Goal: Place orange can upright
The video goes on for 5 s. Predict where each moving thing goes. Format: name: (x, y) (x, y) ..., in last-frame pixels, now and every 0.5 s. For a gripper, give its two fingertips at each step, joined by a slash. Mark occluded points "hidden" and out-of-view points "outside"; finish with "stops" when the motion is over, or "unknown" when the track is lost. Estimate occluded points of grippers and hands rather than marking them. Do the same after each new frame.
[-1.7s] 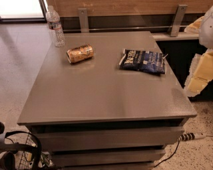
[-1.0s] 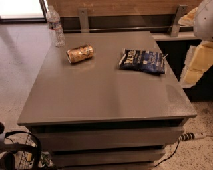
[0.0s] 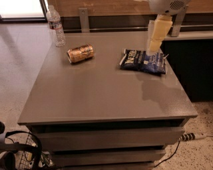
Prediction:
robot gripper: (150, 54)/(135, 0) (130, 56)/(113, 8) (113, 52)/(95, 8) (109, 50)/(91, 9) (104, 52)/(86, 13) (98, 55)/(80, 19) (93, 58)/(73, 24) (91, 59)/(68, 28) (90, 61)/(68, 32) (89, 63)/(68, 35) (89, 63)/(69, 36)

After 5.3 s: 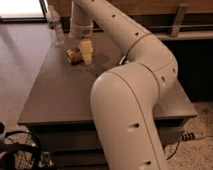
orange can: (80, 54) (80, 54) (80, 54) (80, 54) (79, 53) (79, 52) (83, 47) (87, 44) (91, 40) (94, 39) (91, 41)
robot gripper: (88, 63)/(69, 37) (86, 65)/(69, 41) (83, 64)/(71, 46) (80, 62)/(73, 50) (80, 61)/(73, 50) (79, 60)/(72, 49) (83, 56)/(75, 44) (86, 52)/(79, 39) (90, 49)/(83, 34) (93, 48)/(86, 32) (88, 49)/(83, 32)

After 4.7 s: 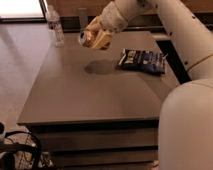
orange can: (95, 40) (89, 42) (84, 44) (80, 46) (79, 47) (83, 44) (85, 43) (86, 43) (87, 44) (89, 42) (86, 43)
robot gripper: (93, 48)/(86, 32) (86, 50)/(82, 33) (80, 52)/(78, 34) (75, 54)/(75, 35) (74, 55)/(75, 36) (77, 50)/(80, 34) (78, 47)/(82, 34) (79, 46)/(84, 34) (80, 46)/(84, 36) (81, 44)/(86, 35) (79, 43)/(84, 36)

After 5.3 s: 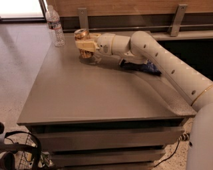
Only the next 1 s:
orange can: (84, 44) (85, 48) (87, 49)
robot gripper: (77, 44)/(82, 37) (78, 48)/(84, 41) (79, 50)/(85, 42)

